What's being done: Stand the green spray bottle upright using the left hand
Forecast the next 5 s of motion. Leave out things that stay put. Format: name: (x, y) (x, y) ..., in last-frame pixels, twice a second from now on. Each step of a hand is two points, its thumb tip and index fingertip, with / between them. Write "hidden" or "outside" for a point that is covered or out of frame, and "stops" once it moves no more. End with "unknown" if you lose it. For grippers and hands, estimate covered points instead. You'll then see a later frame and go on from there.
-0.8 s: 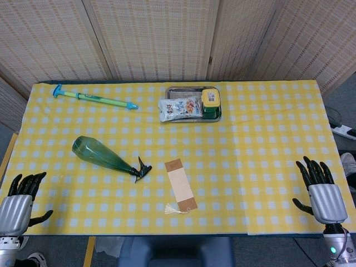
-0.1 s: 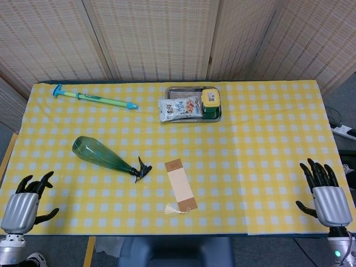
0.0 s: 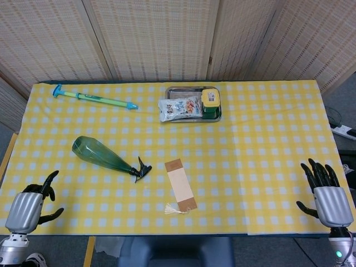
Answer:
green spray bottle: (107, 157) (107, 157) (107, 157) (107, 157) (107, 157) (107, 157) (107, 157) (106, 156) (104, 155) (104, 152) (115, 145)
left hand: (63, 209)/(58, 171) (85, 202)/(87, 179) (108, 193)/(111, 170) (125, 186)/(131, 166) (132, 180)/(139, 163) (133, 174)/(138, 163) (130, 174)/(135, 163) (128, 172)/(133, 162) (126, 171)/(130, 161) (125, 168)/(128, 158) (119, 159)/(120, 148)
right hand: (296, 201)/(301, 164) (296, 203)/(300, 165) (308, 199)/(323, 160) (313, 200)/(331, 160) (313, 201)/(329, 161) (311, 201)/(327, 160) (311, 201)/(326, 160) (310, 200)/(325, 159) (310, 200)/(323, 159) (309, 202)/(322, 161) (308, 204)/(321, 162)

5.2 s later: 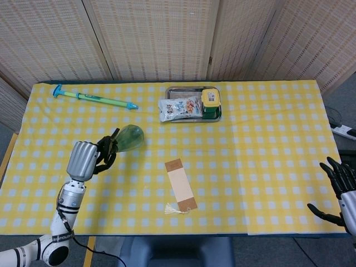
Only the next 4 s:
green spray bottle: (122, 140) (87, 136) (91, 152) (86, 154) (85, 152) (86, 153) (88, 146) stops
left hand: (115, 154)/(113, 141) (80, 145)/(77, 132) (79, 155)/(77, 142) (76, 153)/(74, 141) (76, 152)/(73, 140) (76, 153)/(73, 140) (80, 154)/(66, 129) (73, 156)/(59, 127) (60, 181)/(49, 148)
right hand: (308, 204)/(320, 163) (305, 204)/(317, 163) (303, 204)/(313, 164) (303, 204)/(312, 163) (303, 204)/(313, 163) (303, 204)/(313, 163) (304, 204)/(314, 163) (304, 204)/(315, 163) (301, 204)/(310, 164)

